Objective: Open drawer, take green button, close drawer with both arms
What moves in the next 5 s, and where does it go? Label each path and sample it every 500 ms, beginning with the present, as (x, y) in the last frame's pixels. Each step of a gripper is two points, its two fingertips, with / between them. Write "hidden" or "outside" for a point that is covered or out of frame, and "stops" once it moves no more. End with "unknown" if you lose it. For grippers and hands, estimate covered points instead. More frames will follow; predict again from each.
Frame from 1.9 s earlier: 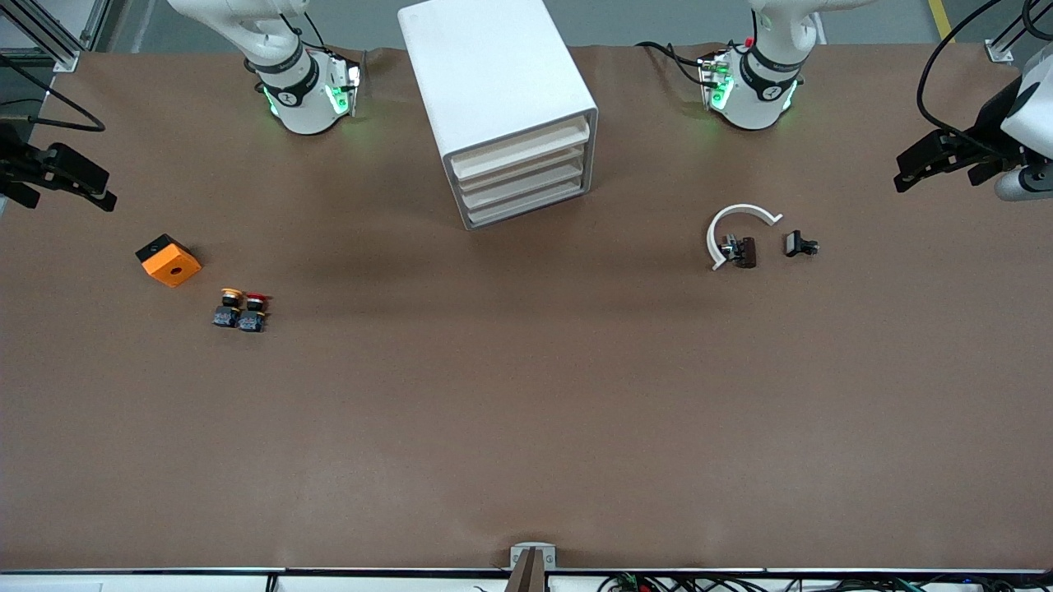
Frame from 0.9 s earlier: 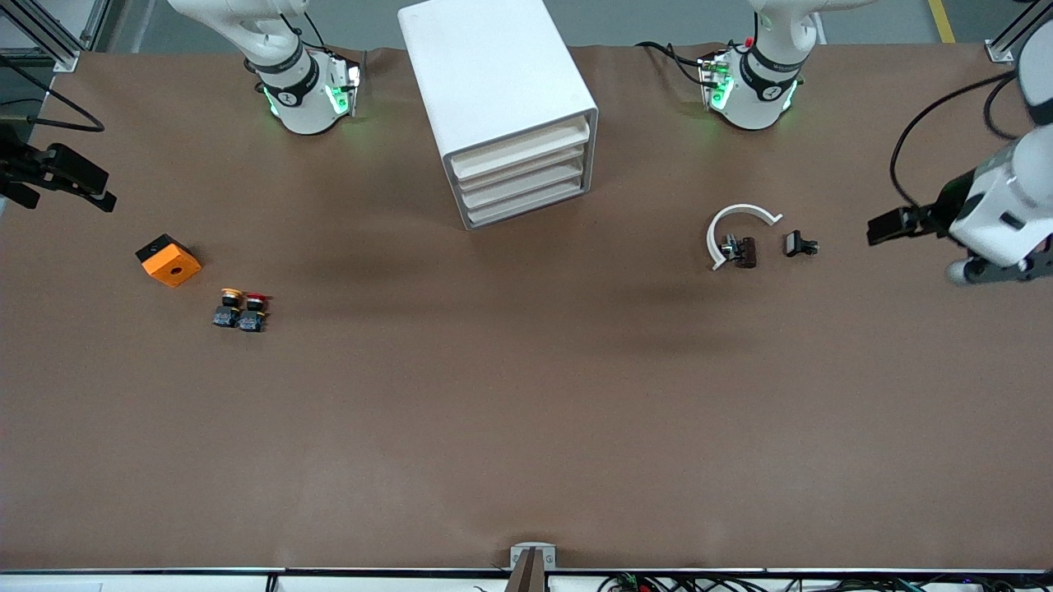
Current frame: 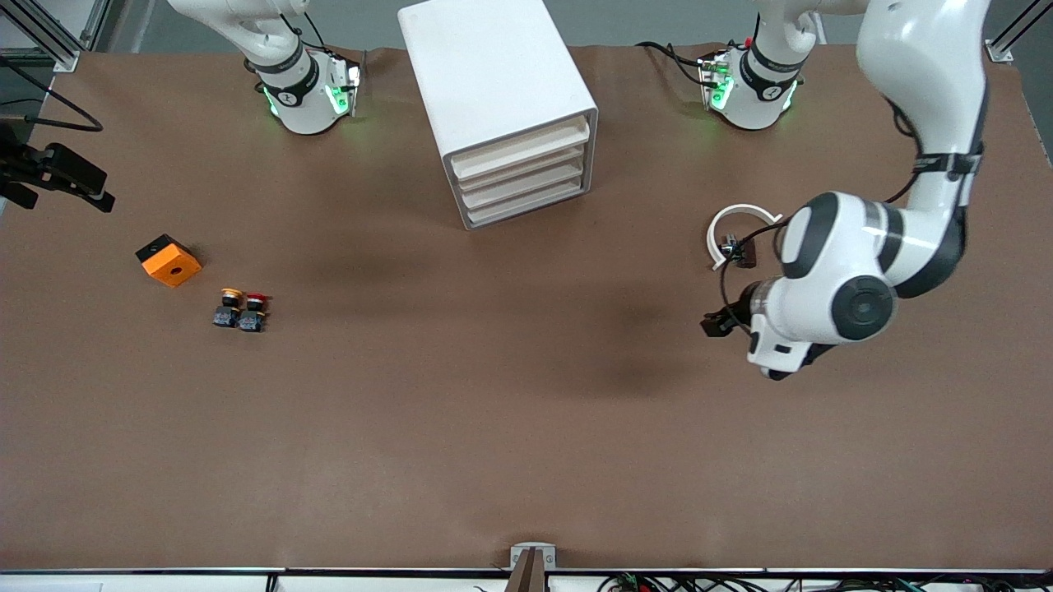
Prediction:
white drawer: (505, 133) (505, 133) (505, 133) (505, 133) (505, 133) (505, 133) (505, 133) (505, 133) (513, 151) (521, 171) (528, 187)
green button: hidden hidden hidden hidden hidden hidden hidden hidden (523, 178) (529, 187) (537, 202)
robot's left gripper: (709, 317)/(750, 290) (641, 310)/(668, 272) (596, 286)/(602, 245) (538, 253)/(537, 216) (524, 218)/(527, 184) (519, 204)/(518, 183) (515, 192)/(513, 180) (515, 188)/(514, 184) (522, 205)/(520, 201) (532, 228)/(531, 224) (538, 241)/(537, 237)
robot's right gripper: (38, 203)/(109, 206) (37, 203)/(107, 205) (37, 203)/(108, 206) (49, 214)/(117, 214) (68, 227)/(133, 225) (135, 254)/(199, 248) (190, 249)/(253, 246) (327, 204)/(380, 225) (420, 201)/(467, 228) (449, 217)/(490, 249) (483, 220)/(517, 255)

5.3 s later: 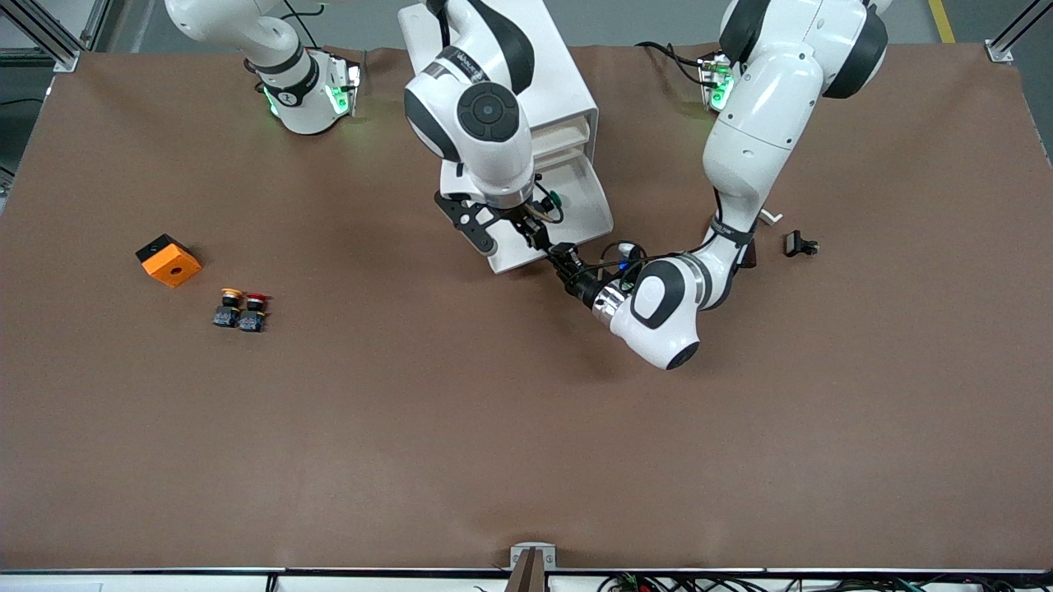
green button: (541, 211) (541, 211) (541, 211) (541, 211) (541, 211) (541, 211) (541, 211) hidden hidden (291, 240) (276, 279)
robot's left gripper: (543, 249)/(541, 244) (557, 276)/(552, 258) (590, 312)/(582, 281) (640, 343)/(631, 309) (658, 352)/(656, 307) (699, 362)/(704, 312) (701, 351)/(732, 310) (700, 329)/(745, 304) (654, 322)/(696, 302) (605, 293)/(646, 278) (586, 264)/(625, 250)
robot's right gripper: (499, 207)/(531, 241) (508, 194)/(541, 225) (517, 193)/(549, 223) (516, 197)/(547, 226) (520, 199)/(551, 227) (529, 207)/(546, 222) (534, 211)/(549, 223) (508, 205)/(523, 220) (426, 202)/(447, 214) (303, 242)/(328, 245) (258, 296)/(280, 295)

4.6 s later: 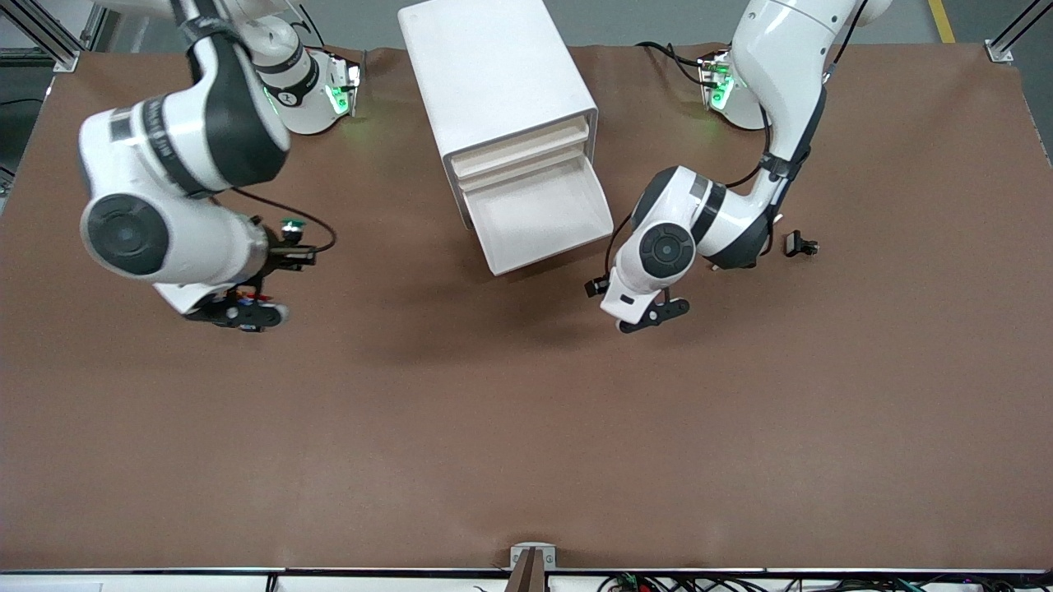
white drawer: (531, 197) (531, 197) (521, 174) (510, 145) (505, 133) stops
green button: (291, 240) (273, 288) (285, 308) (286, 317) stops
robot's left gripper: (599, 288)/(640, 273) (585, 258)/(624, 244) (573, 227)/(612, 214) (550, 196)/(589, 186) (546, 192)/(584, 177) (610, 279)/(644, 252) (738, 323)/(777, 294) (828, 325)/(873, 295) (861, 288)/(920, 268) (891, 233)/(952, 220) (887, 208)/(950, 196)
robot's right gripper: (282, 252)/(307, 254) (264, 301)/(285, 301) (274, 319)/(295, 318) (275, 332)/(294, 332) (273, 332)/(292, 331) (274, 329)/(292, 329) (261, 325)/(302, 325) (253, 319)/(296, 319) (224, 302)/(272, 302) (175, 256)/(230, 257) (112, 211)/(172, 214)

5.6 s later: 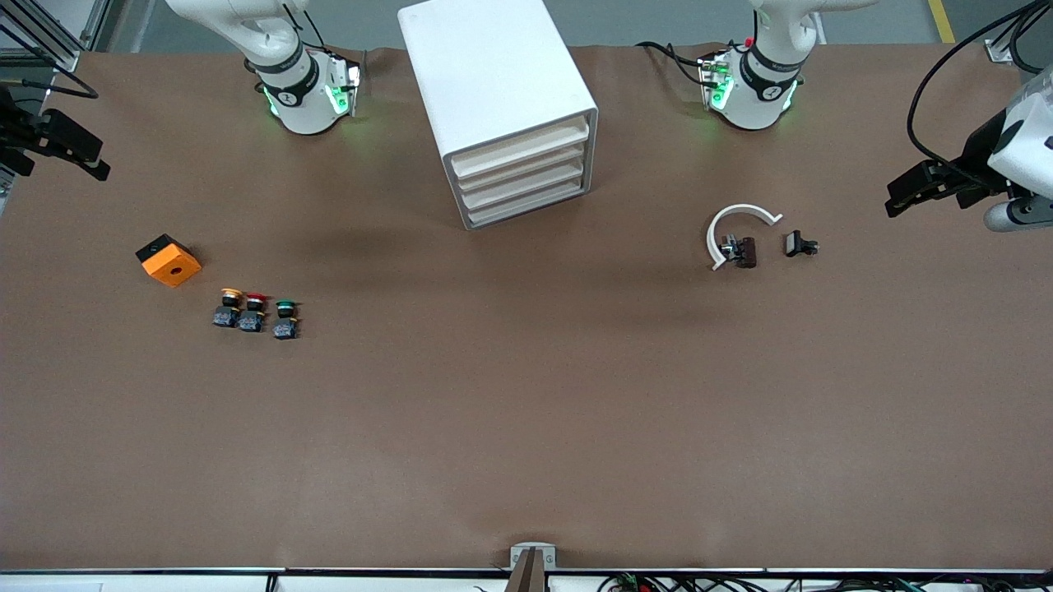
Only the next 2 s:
robot's left gripper: (890, 211)/(954, 202) (881, 195)/(950, 188) (893, 186)/(964, 181) (889, 175)/(959, 173) (909, 172)/(981, 167)

